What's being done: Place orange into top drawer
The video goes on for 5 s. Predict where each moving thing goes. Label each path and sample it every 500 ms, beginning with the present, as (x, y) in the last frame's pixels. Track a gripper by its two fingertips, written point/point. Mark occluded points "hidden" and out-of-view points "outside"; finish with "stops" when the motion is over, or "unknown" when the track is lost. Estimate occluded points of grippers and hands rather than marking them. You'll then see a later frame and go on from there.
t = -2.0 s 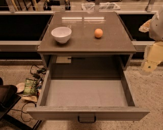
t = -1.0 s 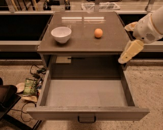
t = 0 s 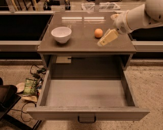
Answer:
orange: (99, 33) (99, 33) (99, 33) (99, 33) (99, 33) (99, 33) (99, 33) (98, 33) (97, 32) (94, 28) (93, 24)
robot gripper: (99, 44)/(111, 17) (96, 41)/(110, 16) (96, 41)/(110, 16) (93, 38)/(108, 15) (91, 37)/(106, 16) (90, 38)/(107, 19) (91, 37)/(104, 24) (92, 35)/(100, 28) (91, 34)/(96, 28) (89, 30)/(94, 24) (87, 26)/(92, 20)

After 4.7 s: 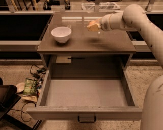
orange: (93, 25) (93, 23) (95, 27) (98, 41) (99, 48) (97, 55) (94, 69) (92, 78) (90, 85) stops
robot gripper: (88, 27)/(93, 22) (87, 26)/(92, 20) (88, 30)/(94, 24) (92, 44)/(98, 36) (92, 51)/(98, 43) (91, 58)/(96, 50) (89, 72)/(94, 64) (87, 81)/(91, 74) (85, 88)/(89, 80) stops

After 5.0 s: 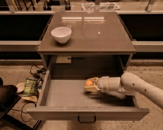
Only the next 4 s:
robot gripper: (85, 87)/(88, 79) (83, 91)/(89, 78) (84, 97)/(93, 75) (86, 93)/(93, 69) (91, 88)/(93, 63) (99, 82)/(96, 55) (108, 73)/(102, 44) (117, 68)/(118, 34) (125, 68)/(141, 31)

